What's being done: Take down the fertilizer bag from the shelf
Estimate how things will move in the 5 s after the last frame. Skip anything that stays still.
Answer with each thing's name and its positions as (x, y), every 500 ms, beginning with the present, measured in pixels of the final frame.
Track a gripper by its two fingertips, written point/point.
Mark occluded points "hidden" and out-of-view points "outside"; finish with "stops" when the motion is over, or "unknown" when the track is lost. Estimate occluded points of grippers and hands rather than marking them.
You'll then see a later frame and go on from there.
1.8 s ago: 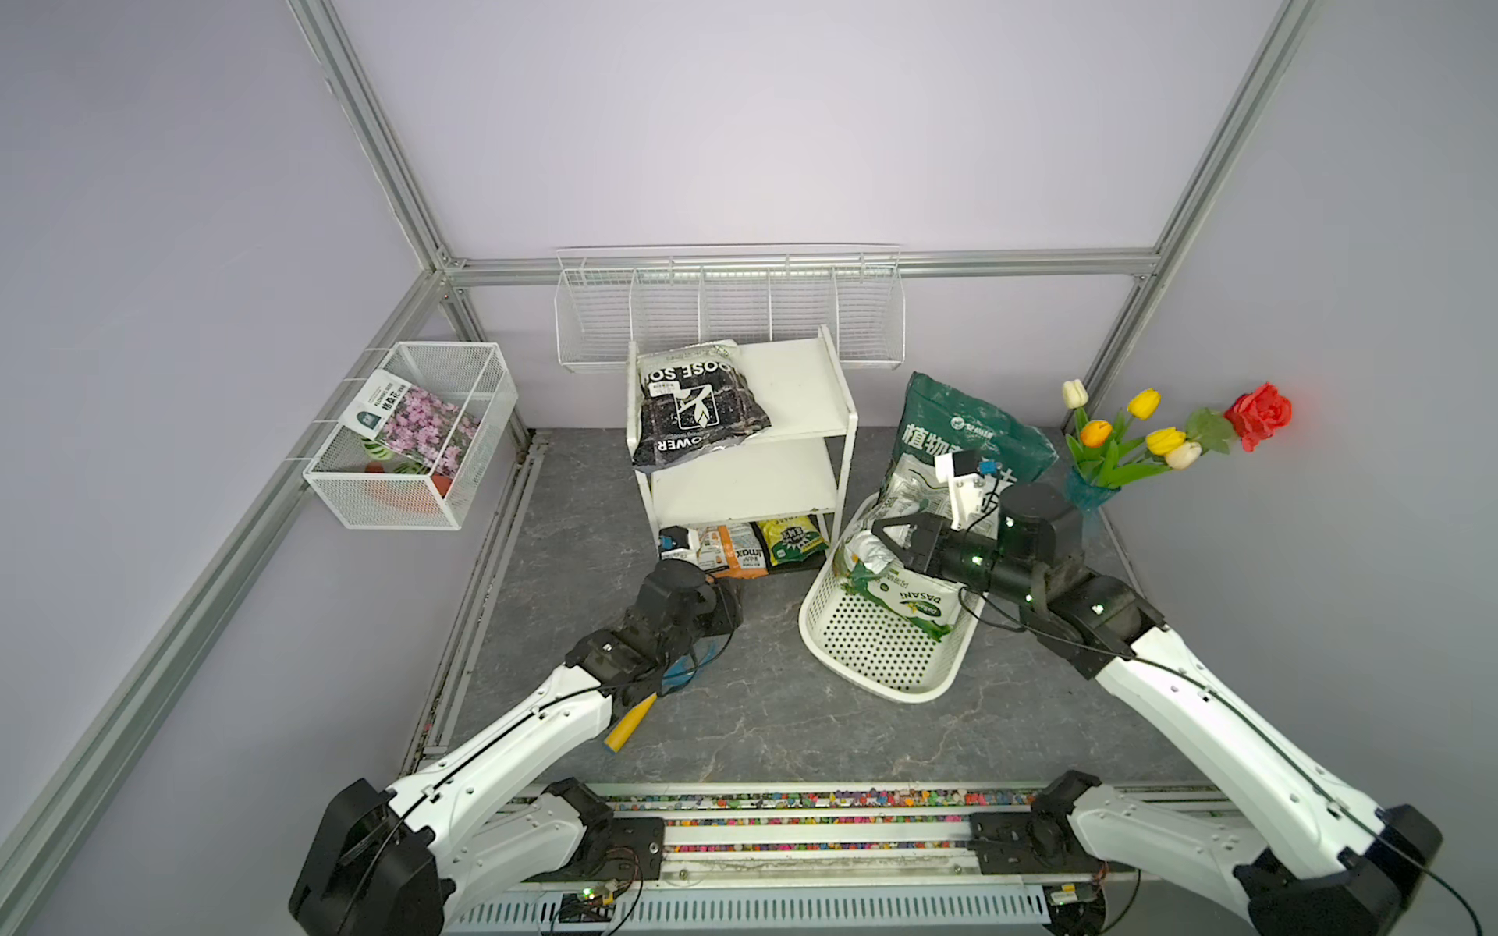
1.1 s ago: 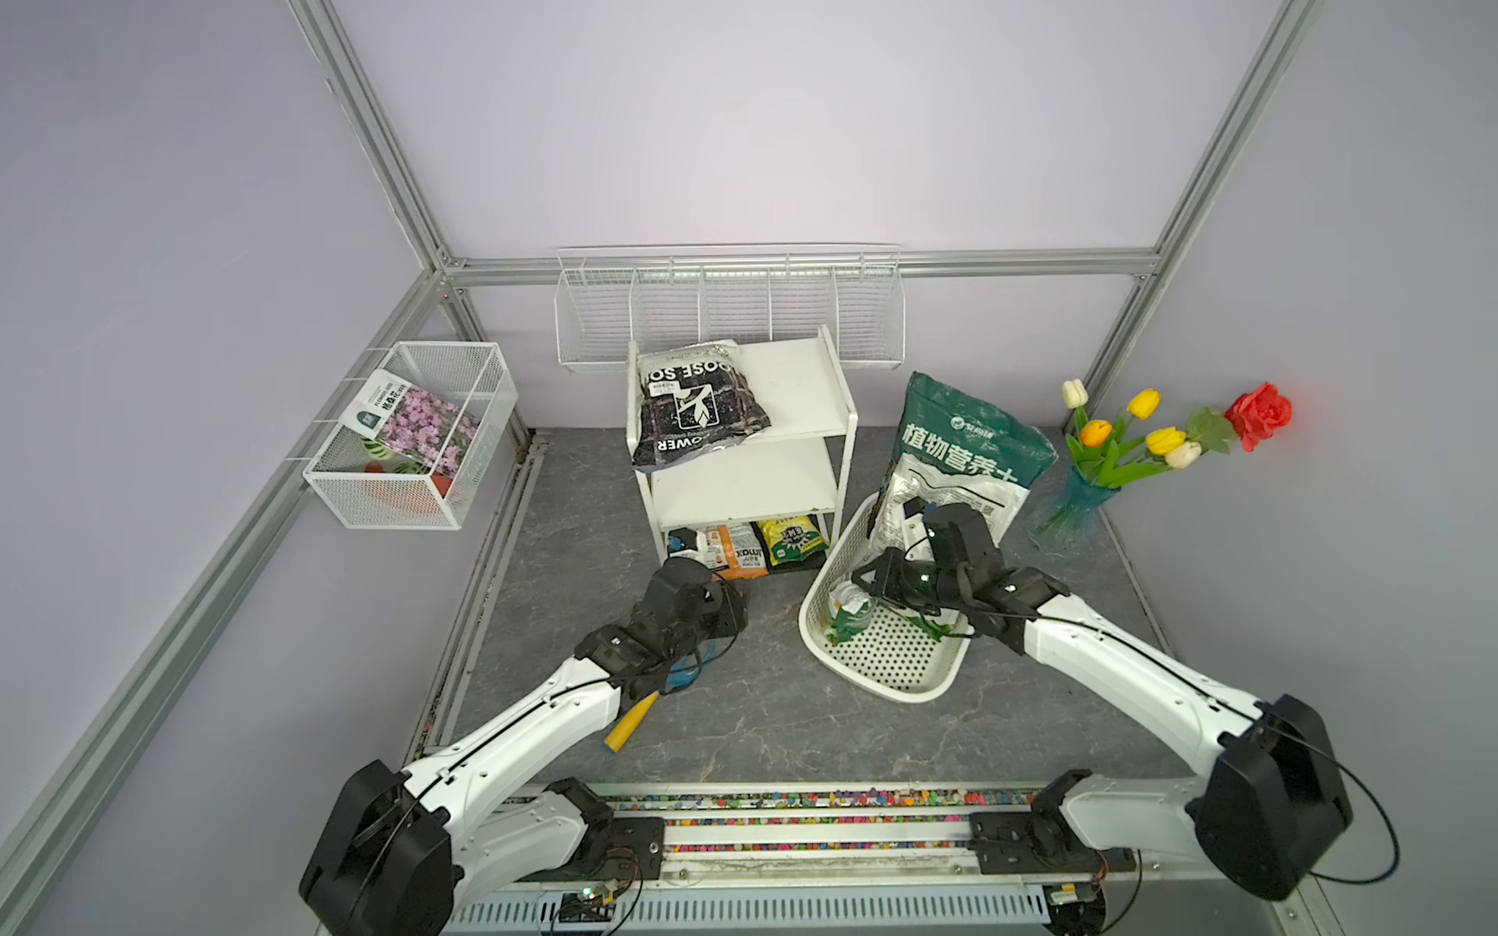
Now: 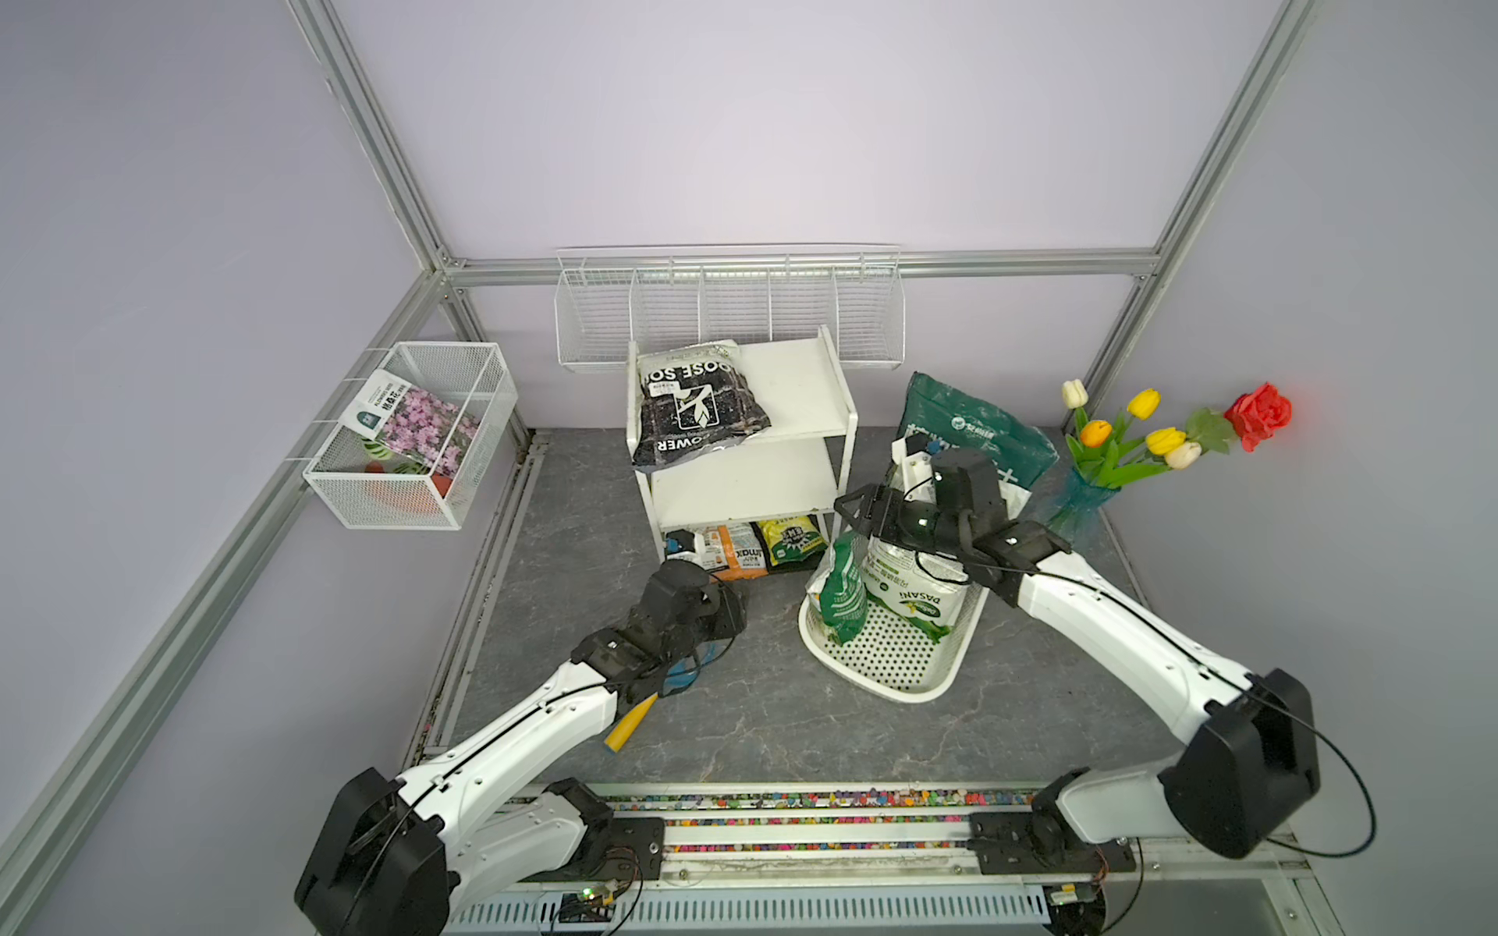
black and silver fertilizer bag: (697, 405) (697, 405) (697, 405) (697, 405) (697, 405) (697, 403) (709, 401) (771, 408) (865, 459) (914, 523) (903, 572)
robot's right gripper: (835, 503)/(862, 514) (849, 485)/(876, 494) (800, 465)/(826, 466) (741, 455)/(767, 458) (724, 420)/(748, 429) (728, 416)/(730, 417) (739, 405)/(739, 405) (796, 372)/(796, 372) (880, 421)/(881, 421) (943, 497)/(943, 497) (925, 562)/(926, 562)

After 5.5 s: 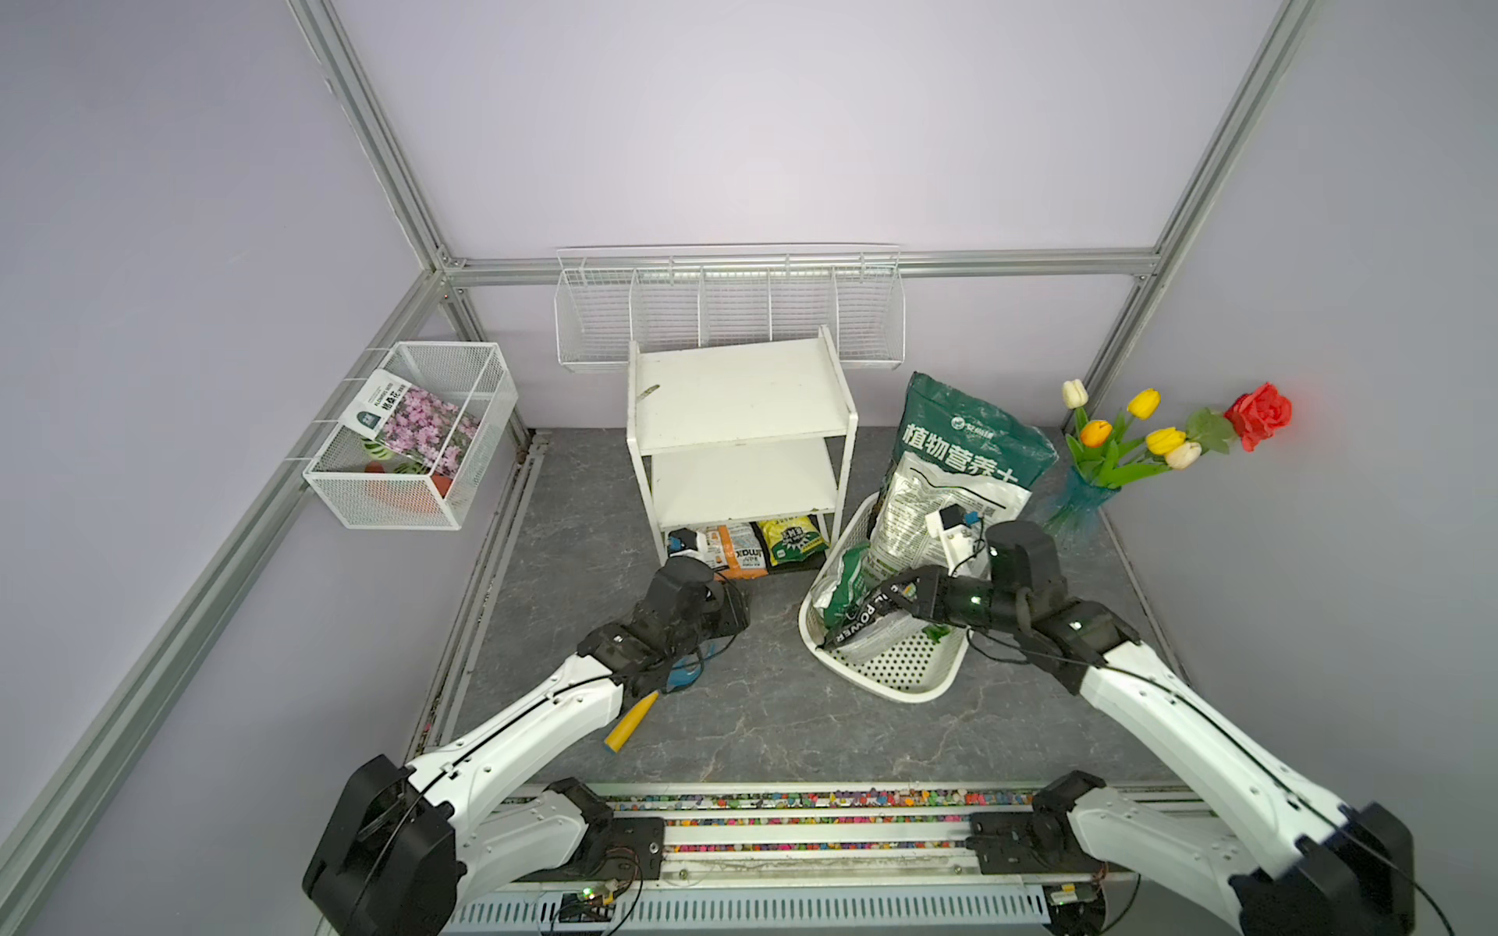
robot's left gripper: (719, 597)/(751, 590) (718, 597)/(750, 591) (717, 598)/(750, 591) (717, 598)/(750, 591) (716, 588)/(744, 576) (697, 621)/(717, 600) (700, 605)/(718, 579) (708, 592)/(723, 567) (718, 573)/(719, 571) stops
robot's right gripper: (880, 587)/(881, 587) (867, 572)/(868, 572) (877, 562)/(895, 569) (865, 522)/(906, 533) (901, 501)/(945, 511) (918, 519)/(963, 529) (925, 519)/(970, 530) stops

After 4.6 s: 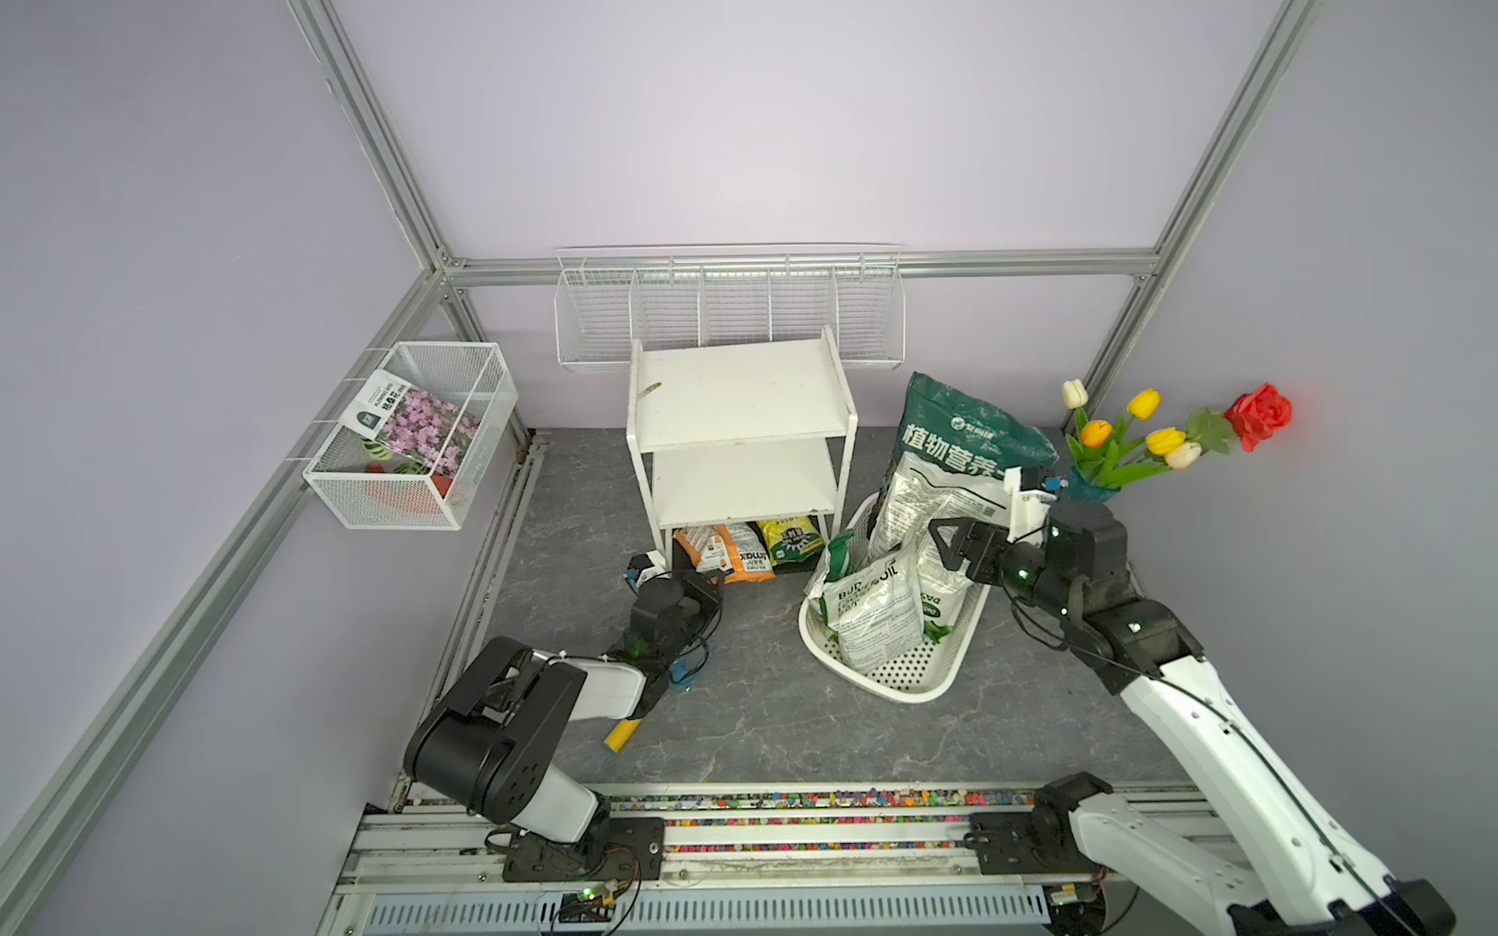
orange and white bag: (726, 552) (723, 557) (719, 576) (726, 604) (742, 578) (750, 587) (754, 585) (798, 594) (868, 566) (912, 572) (932, 611)
robot's left gripper: (721, 576)/(722, 574) (715, 575)/(716, 573) (707, 582)/(709, 580) (714, 564)/(716, 563) (727, 549)/(728, 547) (741, 558)/(743, 556) (743, 552)/(745, 551) (708, 529)/(734, 498) (692, 541)/(721, 507) (705, 548)/(737, 514) (704, 548)/(737, 513)
robot's right gripper: (929, 526)/(970, 536) (929, 525)/(969, 536) (914, 526)/(952, 534) (887, 538)/(923, 535) (799, 580)/(829, 548) (764, 590)/(783, 565) (773, 577)/(774, 576) (794, 585)/(795, 585) (865, 555)/(867, 554) (939, 569)/(940, 568) (942, 605)/(943, 605)

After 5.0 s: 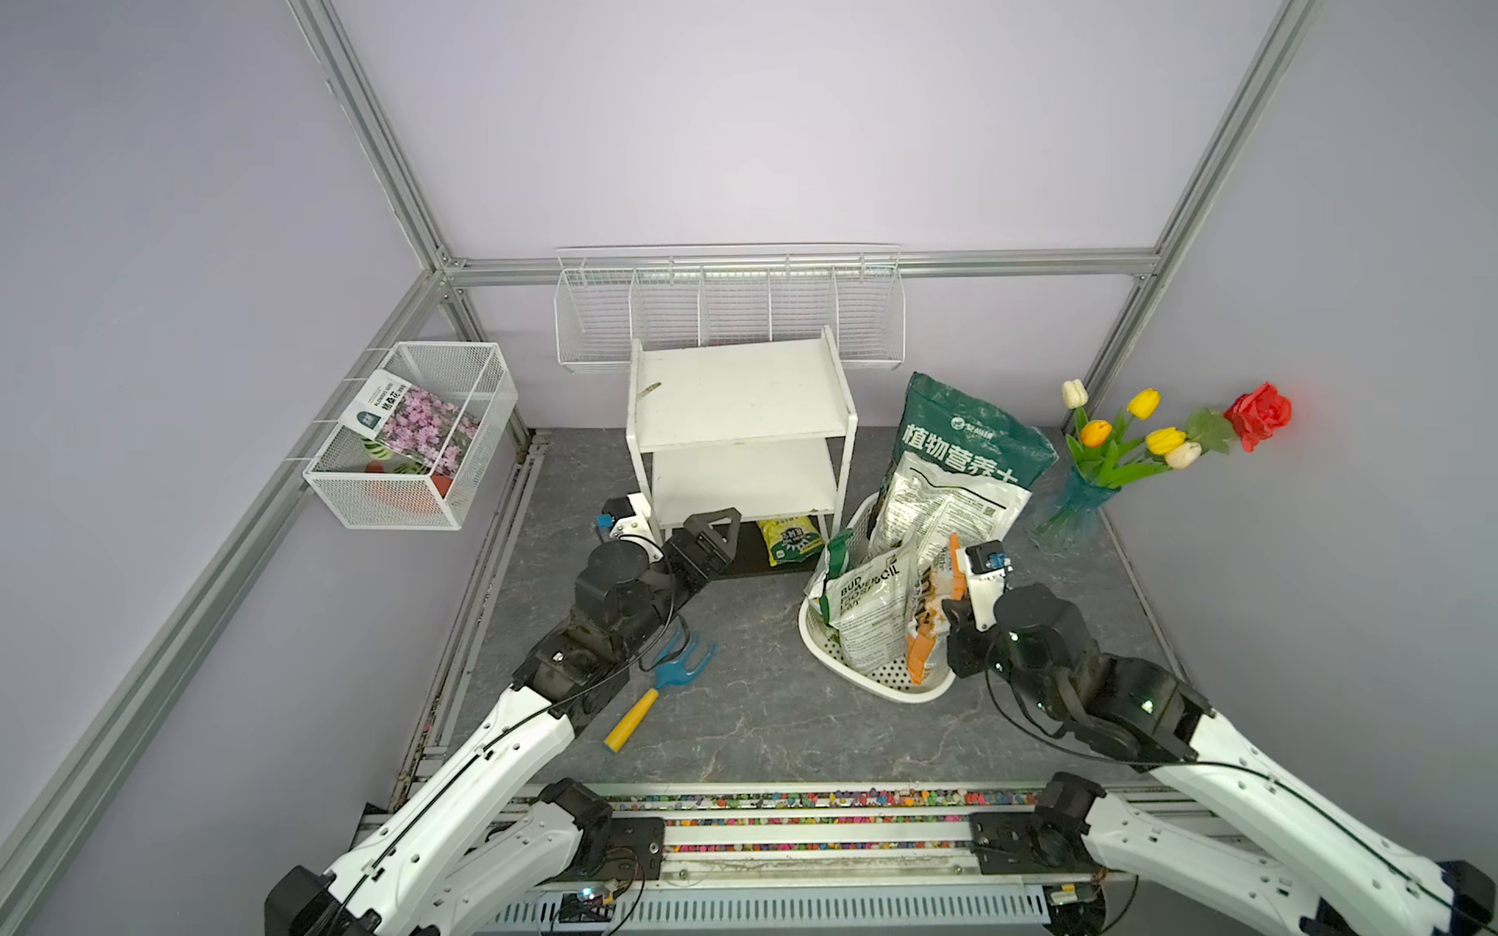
robot's left gripper: (704, 548)/(737, 513) (703, 547)/(735, 513) (698, 548)/(732, 514) (696, 566)/(730, 530) (717, 613)/(735, 576) (753, 598)/(761, 571) (777, 572)/(779, 548) (782, 572)/(784, 547) (786, 566)/(788, 542) (778, 585)/(782, 560) (779, 579)/(782, 559)
robot's right gripper: (942, 605)/(943, 605) (948, 604)/(950, 604) (920, 609)/(921, 609) (908, 586)/(956, 586) (906, 539)/(956, 535) (910, 546)/(960, 542) (921, 552)/(973, 550) (942, 546)/(995, 547) (956, 547)/(1010, 549) stops

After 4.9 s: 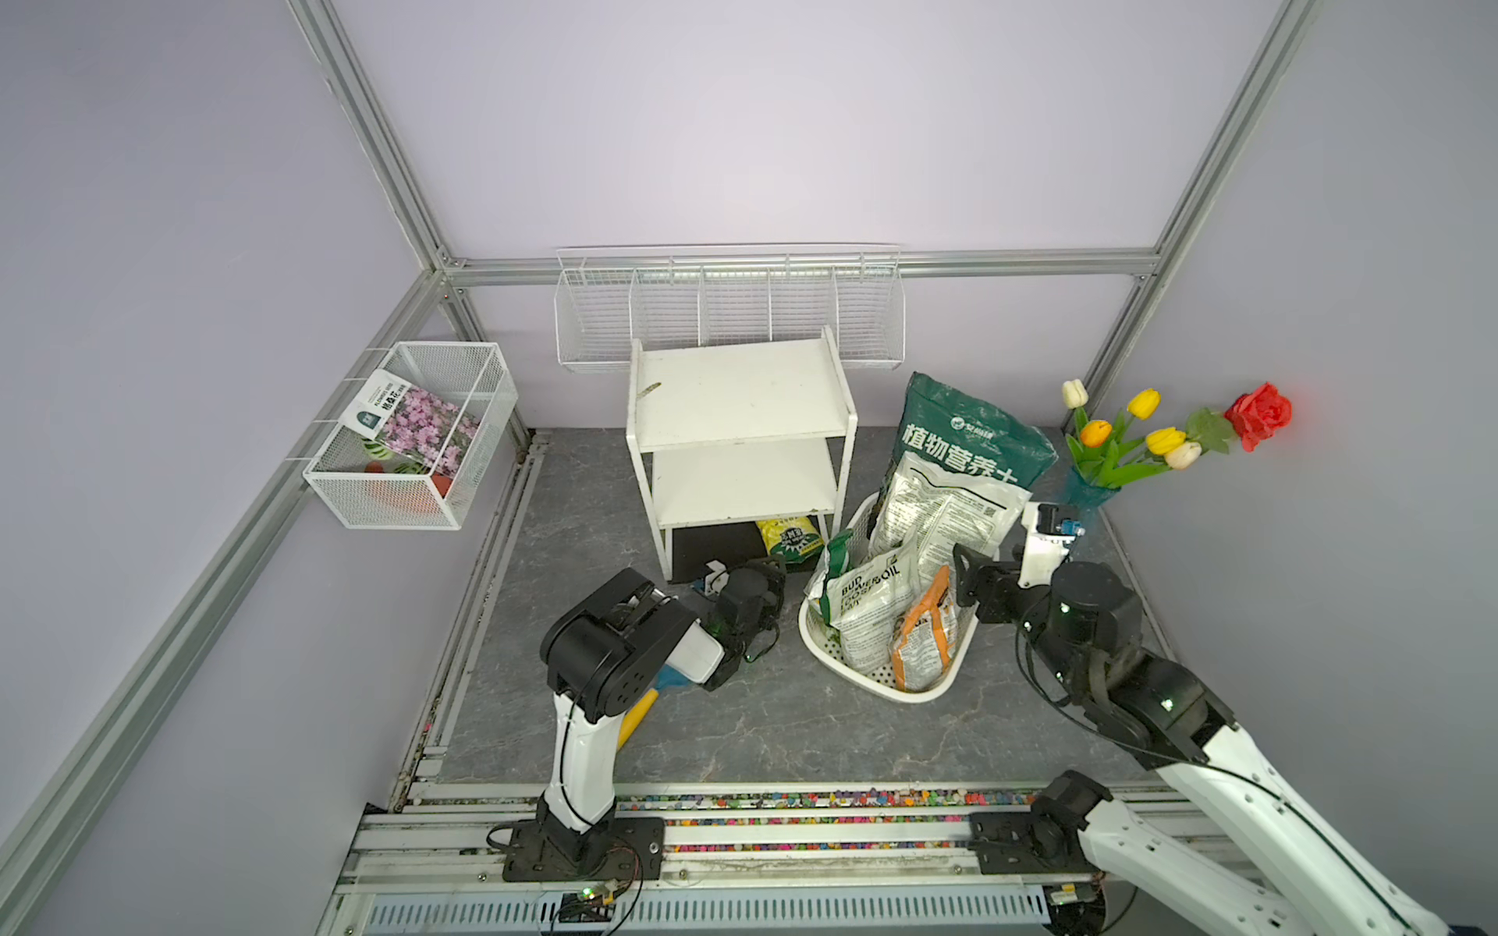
yellow and green bag: (789, 538) (789, 541) (775, 550) (775, 550) (770, 557) (758, 573) (750, 582) (742, 585) (736, 578) (744, 578) (789, 584)
robot's left gripper: (780, 582)/(783, 558) (777, 571)/(778, 569) (761, 596)/(764, 579) (767, 575)/(768, 571) (765, 575)/(765, 572) (755, 560)/(757, 558) (734, 542)/(737, 540) (736, 569)/(739, 567) (735, 568)/(737, 566) (718, 572)/(743, 549) (666, 562)/(704, 526)
robot's right gripper: (955, 550)/(1009, 552) (955, 550)/(1010, 552) (953, 550)/(1007, 552) (954, 551)/(1008, 552) (934, 557)/(986, 555) (906, 565)/(952, 554) (826, 599)/(861, 567) (766, 616)/(796, 577) (750, 603)/(765, 584) (746, 599)/(748, 597) (782, 599)/(784, 597)

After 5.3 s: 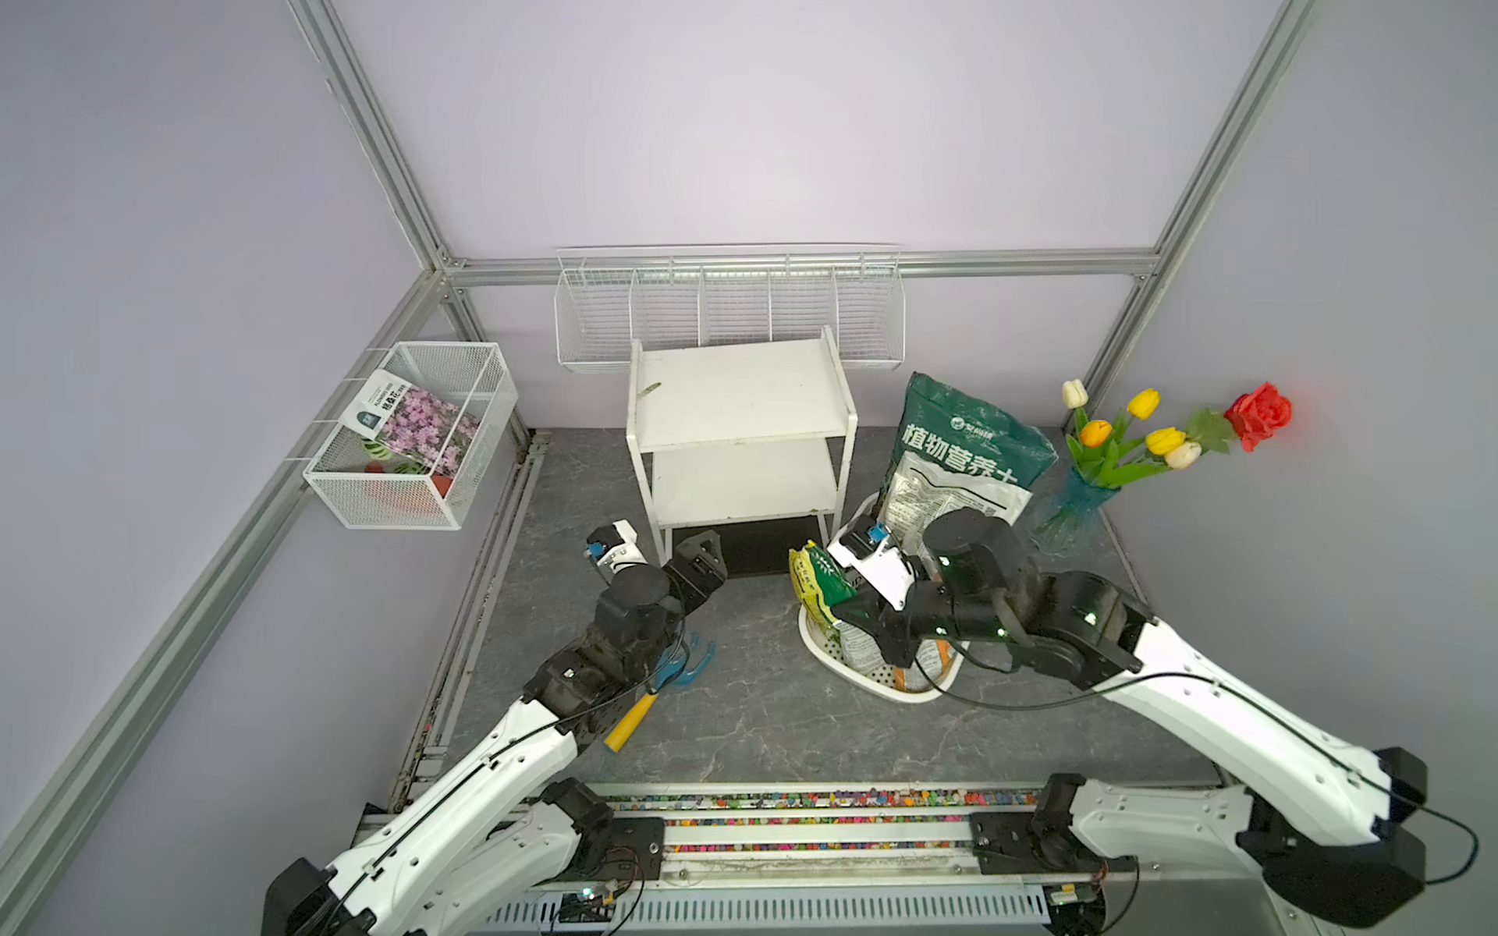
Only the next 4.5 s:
yellow and green bag: (822, 585) (844, 608) (866, 632) (860, 639) (857, 641) (863, 645) (865, 650) stops
robot's left gripper: (670, 570)/(713, 535) (662, 578)/(701, 542) (665, 580)/(703, 543) (663, 579)/(701, 542) (661, 581)/(698, 544) (656, 584)/(693, 547) (655, 584)/(692, 547) (649, 584)/(686, 547) (633, 581)/(675, 545) (558, 578)/(613, 541)
robot's right gripper: (832, 614)/(833, 612) (878, 662)/(880, 660) (895, 653)/(897, 651) (873, 654)/(875, 652) (856, 667)/(858, 665) (880, 672)/(882, 670) (901, 677)/(903, 675) (889, 673)/(891, 671) (859, 646)/(872, 634) (951, 570)/(978, 564)

